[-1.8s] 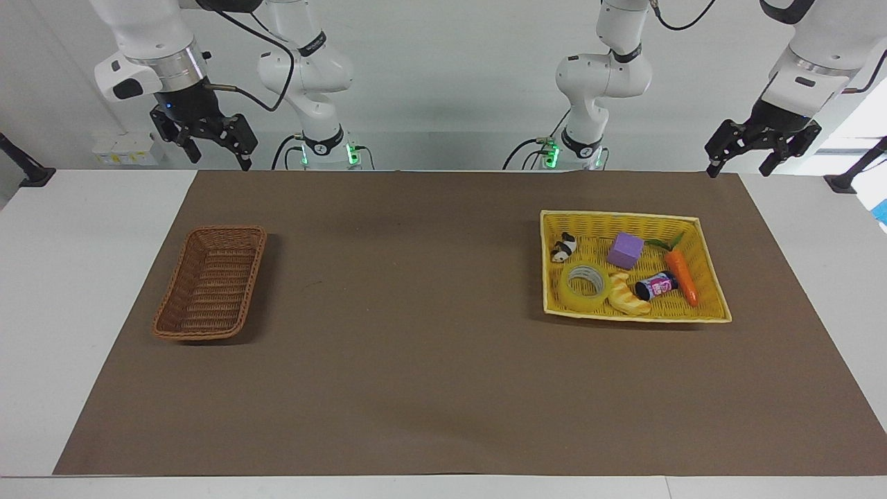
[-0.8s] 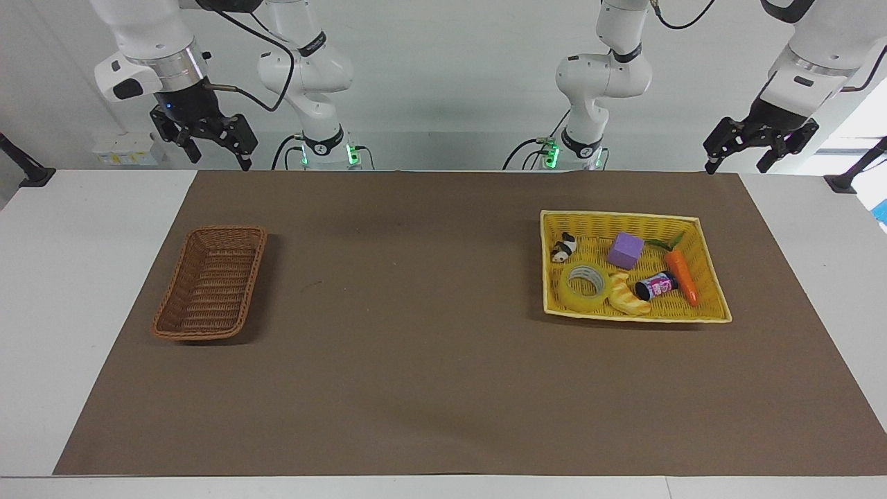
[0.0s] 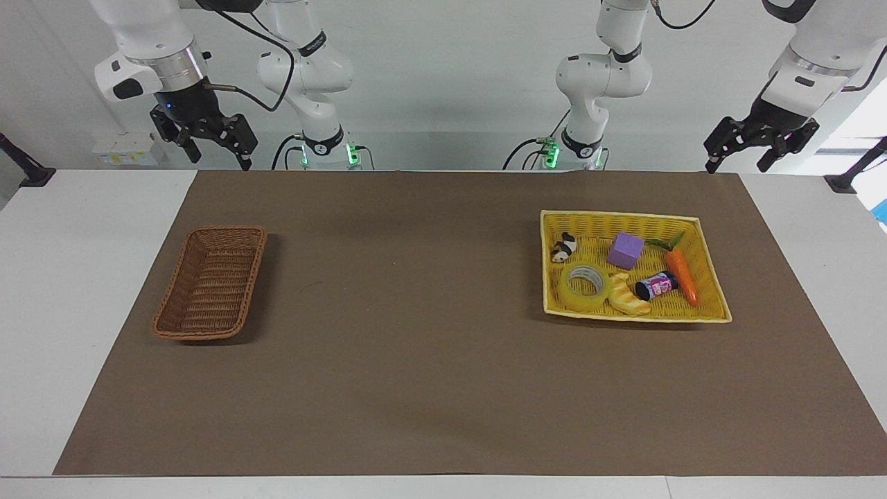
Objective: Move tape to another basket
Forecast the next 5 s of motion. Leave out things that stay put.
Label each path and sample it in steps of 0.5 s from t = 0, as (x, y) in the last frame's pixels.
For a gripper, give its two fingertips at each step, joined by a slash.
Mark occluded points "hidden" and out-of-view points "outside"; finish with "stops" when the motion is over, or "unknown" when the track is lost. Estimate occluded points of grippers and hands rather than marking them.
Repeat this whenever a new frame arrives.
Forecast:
robot's left gripper: (709, 169)/(757, 167) (705, 166)/(753, 164) (702, 171)/(747, 166) (672, 192)/(713, 183) (646, 202)/(688, 196) (638, 206)/(680, 200) (635, 223)/(674, 214) (618, 264)/(645, 245) (583, 281)/(606, 261) (581, 272)/(590, 264) (581, 268)/(586, 263)

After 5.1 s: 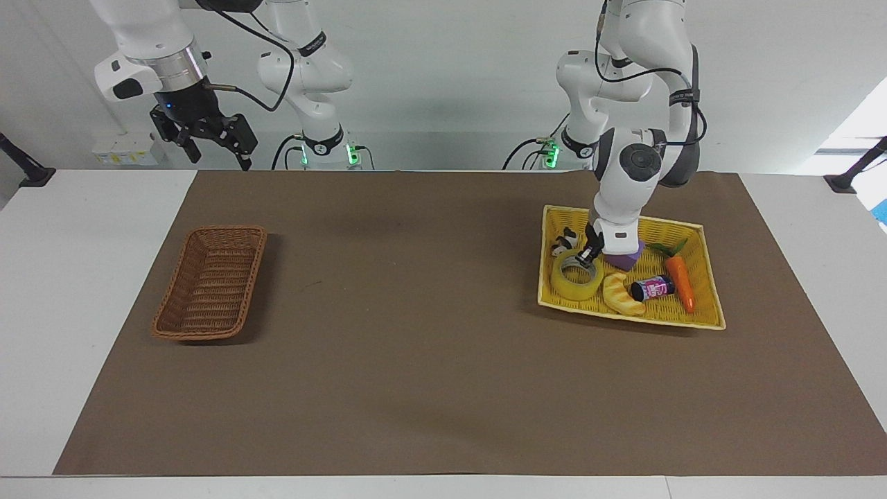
yellow tape roll: (577, 276) (591, 277) (598, 275) (602, 269) (584, 247) (527, 222) (500, 210) (495, 206) (490, 203) (484, 199) (480, 201)
robot's left gripper: (582, 267)/(587, 262) (596, 266)/(600, 260) (609, 260)/(615, 254) (617, 249)/(625, 245) (590, 236)/(599, 234) (517, 212)/(527, 212) (512, 209)/(522, 210) (512, 209)/(521, 209) (505, 205)/(514, 206) (497, 200)/(507, 201) (496, 203)/(506, 204)
robot's right gripper: (199, 159)/(246, 167) (199, 159)/(246, 167) (199, 159)/(246, 167) (199, 159)/(246, 167) (198, 159)/(245, 167) (198, 157)/(245, 164) (225, 183)/(271, 181) (339, 193)/(380, 177) (393, 188)/(427, 171) (433, 213)/(468, 198) (434, 207)/(470, 192)

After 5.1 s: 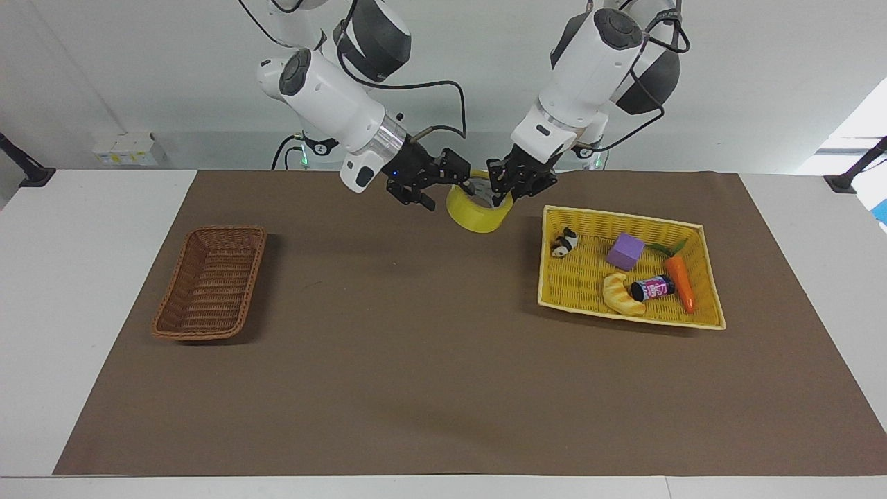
yellow tape roll: (480, 202) (473, 202) (461, 201) (393, 208) (343, 214) (254, 234) (216, 256) (216, 266) (218, 268) (216, 275) (208, 281)
robot's left gripper: (494, 204)/(504, 205) (487, 205)/(497, 206) (478, 200)/(507, 205) (470, 198)/(505, 201) (473, 203)/(507, 205) (499, 214)/(538, 215) (593, 224)/(637, 225) (694, 208)/(741, 211) (707, 196)/(756, 198) (707, 192)/(757, 192) (708, 190)/(759, 190)
robot's right gripper: (435, 206)/(471, 191) (445, 205)/(468, 196) (446, 209)/(447, 208) (393, 216)/(395, 215) (282, 226)/(283, 226) (216, 242)/(218, 242) (204, 262)/(205, 262) (208, 272)/(209, 272) (199, 273)/(218, 271) (174, 279)/(212, 273) (164, 276)/(208, 277)

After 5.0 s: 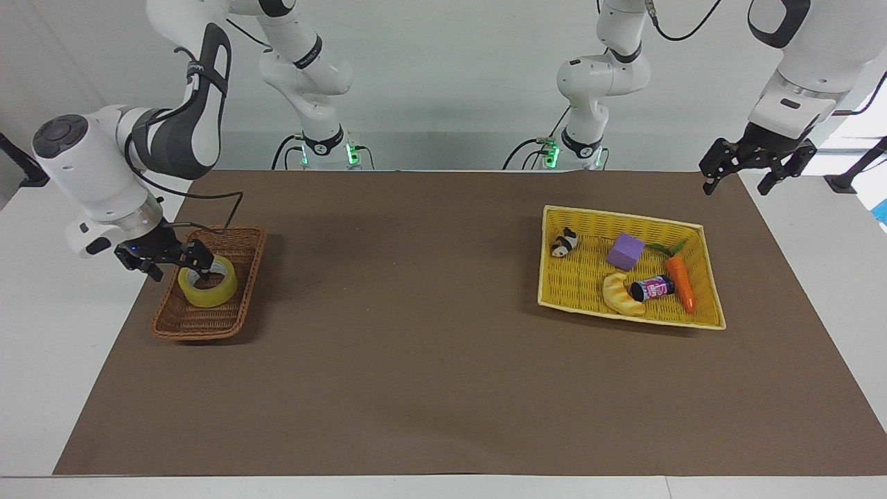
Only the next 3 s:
robot's right gripper: (163, 277)/(207, 277) (212, 229)/(253, 240) (207, 164)/(249, 174) (205, 146)/(251, 153) (201, 140)/(248, 147) stops

